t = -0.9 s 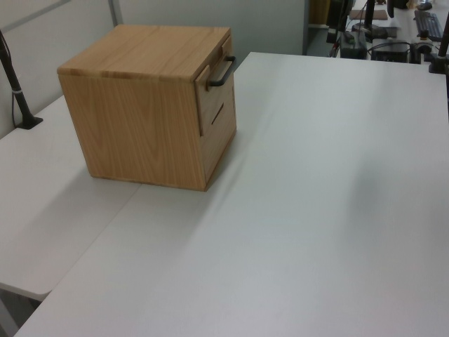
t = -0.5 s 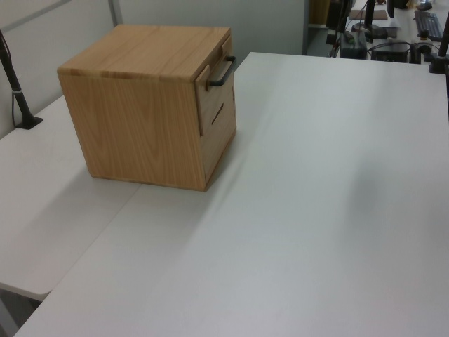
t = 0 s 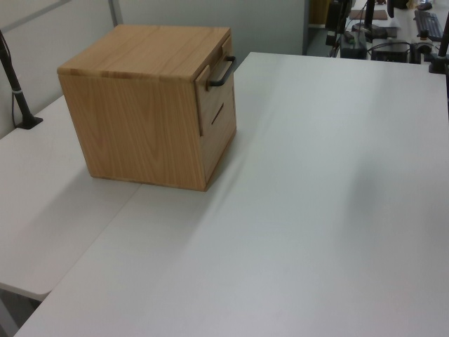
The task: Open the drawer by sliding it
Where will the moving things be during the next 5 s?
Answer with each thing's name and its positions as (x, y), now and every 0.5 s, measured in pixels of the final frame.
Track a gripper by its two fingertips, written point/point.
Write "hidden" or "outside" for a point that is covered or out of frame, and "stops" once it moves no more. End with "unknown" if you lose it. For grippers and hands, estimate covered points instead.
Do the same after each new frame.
wooden drawer with black handle: (175, 81) (175, 81) (175, 81) (175, 81) (175, 81) (175, 81) (175, 81) (175, 81) (178, 81) (186, 82) (207, 85)
gripper: (339, 34)/(330, 45) (337, 35)/(332, 47) (323, 34)/(318, 47) (300, 49)/(272, 49) (268, 66)/(252, 61) (253, 70)/(239, 62) (247, 68)/(233, 59) (241, 75)/(227, 67) (235, 73)/(229, 69) (241, 73)/(236, 70) (267, 76)/(262, 74)

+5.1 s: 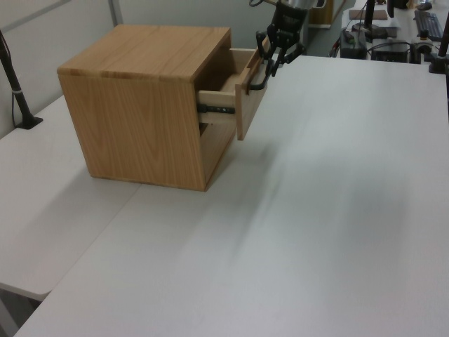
wooden drawer with black handle: (211, 85) (226, 86) (233, 87) (245, 88) (257, 90) stops
gripper: (272, 76)/(266, 75) (287, 78)/(281, 77) (295, 78)/(290, 78) (307, 79)/(301, 79) (321, 80)/(314, 80) (340, 81)/(313, 82) (345, 79)/(312, 80) (346, 77)/(313, 78) (346, 72)/(313, 72) (356, 63)/(326, 66) (355, 38)/(336, 42)

